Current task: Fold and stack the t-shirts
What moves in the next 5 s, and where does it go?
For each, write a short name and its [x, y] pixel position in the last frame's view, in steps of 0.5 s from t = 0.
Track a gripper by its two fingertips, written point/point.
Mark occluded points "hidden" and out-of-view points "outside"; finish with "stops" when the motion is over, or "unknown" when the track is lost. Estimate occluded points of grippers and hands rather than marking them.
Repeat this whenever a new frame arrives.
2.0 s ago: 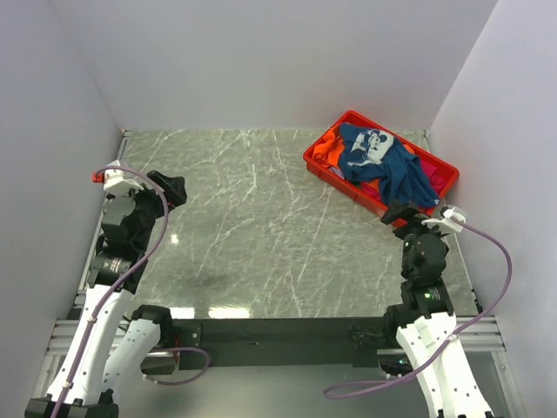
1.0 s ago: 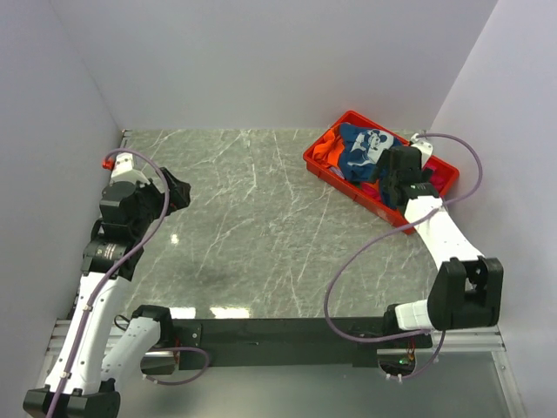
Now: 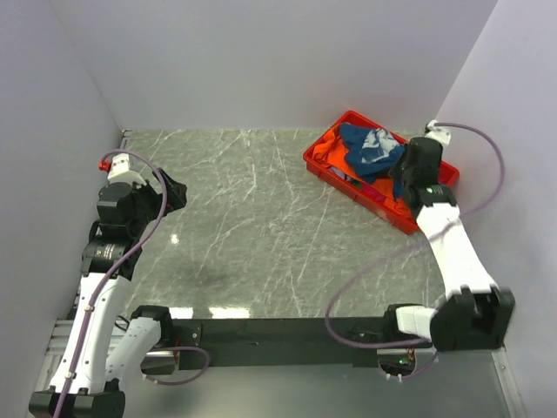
blue Mickey Mouse t-shirt: [381, 158] [347, 170] [302, 238] [301, 239] [301, 239] [305, 237] [305, 237] [305, 235] [305, 230] [301, 234] [300, 234]
left gripper: [168, 179]/[186, 196] [166, 179]/[184, 195] [214, 186]/[230, 206] [264, 199]/[276, 226] [278, 209]/[284, 237] [269, 238]/[270, 263] [260, 270]/[260, 288] [248, 266]/[250, 271] [216, 224]/[219, 228] [216, 230]/[218, 234] [215, 230]/[217, 234]
right gripper: [392, 171]/[395, 174] [358, 127]/[361, 131] [322, 206]/[338, 214] [322, 232]/[337, 239] [331, 229]/[339, 235] [350, 216]/[353, 220] [352, 217]/[355, 220] [358, 216]/[361, 219] [370, 215]/[373, 219] [344, 217]/[357, 226] [286, 222]/[301, 226]

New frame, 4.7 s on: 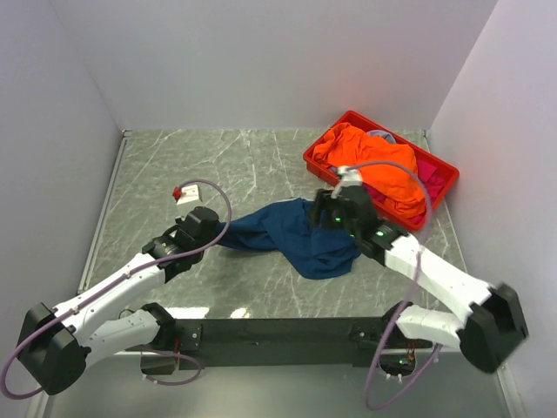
blue Mickey Mouse t-shirt: [301, 234] [300, 234] [297, 234] [295, 233] [268, 217] [251, 207] [253, 210] [260, 215] [264, 217] stops
left gripper: [216, 230]/[218, 234] [214, 230]/[216, 234] [211, 223]/[213, 228] [207, 216]/[210, 221] [174, 182]/[177, 186] [156, 154]/[160, 157] [166, 142]/[170, 146] [180, 157]/[192, 172] [193, 202]/[211, 221] [198, 231]/[214, 244] [199, 224]/[210, 232]
right gripper: [313, 221]/[329, 226] [262, 223]/[277, 226] [268, 218]/[278, 221] [279, 212]/[284, 216] [340, 184]/[342, 188] [379, 171]/[380, 175] [375, 183]/[377, 188] [370, 190]/[372, 195] [363, 191]/[365, 196] stops

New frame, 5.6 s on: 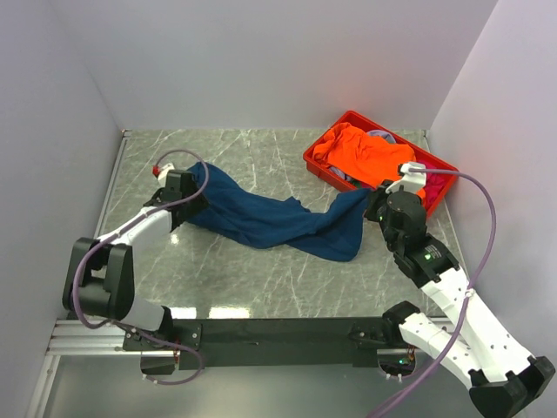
blue Mickey Mouse t-shirt: [272, 216] [272, 216] [272, 216] [272, 216] [273, 215] [280, 212] [266, 190] [257, 185] [272, 218] [278, 161] [283, 148]
left gripper: [199, 201]/[203, 205] [204, 207]/[207, 210] [207, 211]/[210, 214] [208, 213]/[211, 216] [204, 211]/[207, 214] [187, 187]/[189, 191] [128, 146]/[132, 149] [70, 114]/[75, 116] [107, 98]/[113, 101] [114, 96]/[119, 100] [96, 114]/[101, 116]
right gripper: [368, 192]/[370, 196] [366, 192]/[368, 196] [365, 192]/[367, 196] [365, 192]/[366, 196] [365, 189]/[367, 194] [370, 177]/[372, 181] [410, 146]/[413, 150] [477, 125]/[481, 127] [462, 98]/[466, 100] [420, 78]/[424, 80] [459, 100]/[464, 101]

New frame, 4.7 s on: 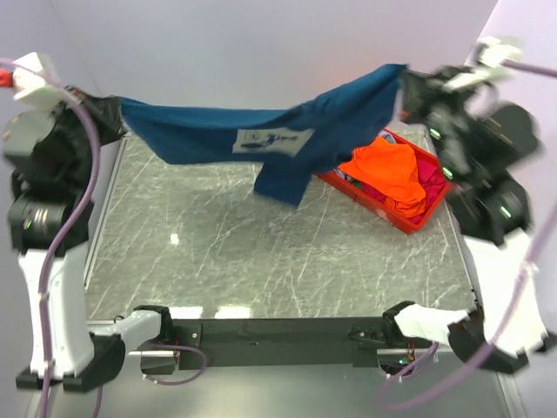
blue Mickey Mouse t-shirt: [280, 132] [285, 184] [280, 243] [261, 253] [245, 248] [245, 248] [244, 248] [239, 243] [236, 241] stops
left gripper: [115, 97]/[120, 100] [78, 127]/[84, 129] [92, 158]/[97, 161] [150, 177]/[160, 182] [153, 170]/[177, 180] [179, 173]/[198, 197] [189, 177]/[207, 202] [183, 161]/[203, 185] [204, 154]/[221, 179] [244, 153]/[255, 179] [276, 154]/[283, 179]
right gripper: [403, 70]/[406, 72] [466, 104]/[471, 104] outside [324, 118]/[331, 122] [285, 153]/[300, 156] [281, 182]/[297, 182] [275, 201]/[292, 201] [269, 198]/[286, 200] [274, 201]/[291, 202] [287, 206]/[303, 207] [296, 208]/[312, 209]

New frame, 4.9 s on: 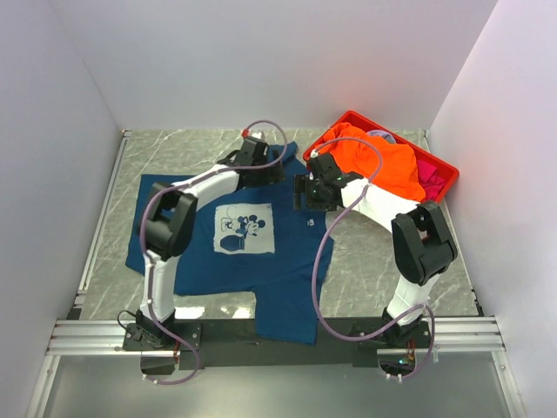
blue Mickey Mouse t-shirt: [235, 239] [235, 239] [234, 232] [232, 223] stops
left gripper: [276, 153]/[283, 179] [279, 157]/[285, 178] [264, 138]/[274, 163] [256, 131]/[267, 157] [232, 152]/[243, 176] [188, 206]/[203, 225] [170, 234]/[186, 250] [176, 243]/[186, 261] [179, 229]/[187, 241] [181, 212]/[190, 221] [169, 219]/[183, 233]
right gripper: [296, 208]/[312, 209] [293, 206]/[310, 207] [295, 207]/[312, 209] [295, 207]/[312, 209] [292, 208]/[310, 210] [284, 211]/[305, 213] stops

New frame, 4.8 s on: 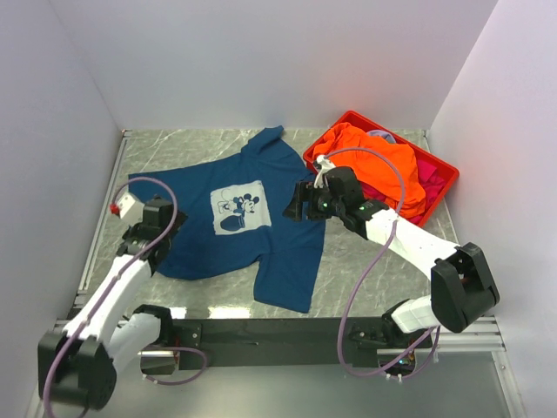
left gripper: [171, 207]/[185, 220] [165, 243]/[178, 257] [169, 245]/[178, 255] [173, 247]/[178, 253] [178, 228]/[186, 234] [178, 229]/[187, 238] [178, 240]/[185, 247] [179, 238]/[184, 242] [183, 223]/[187, 227] [176, 229]/[181, 234] [177, 235]/[181, 239]

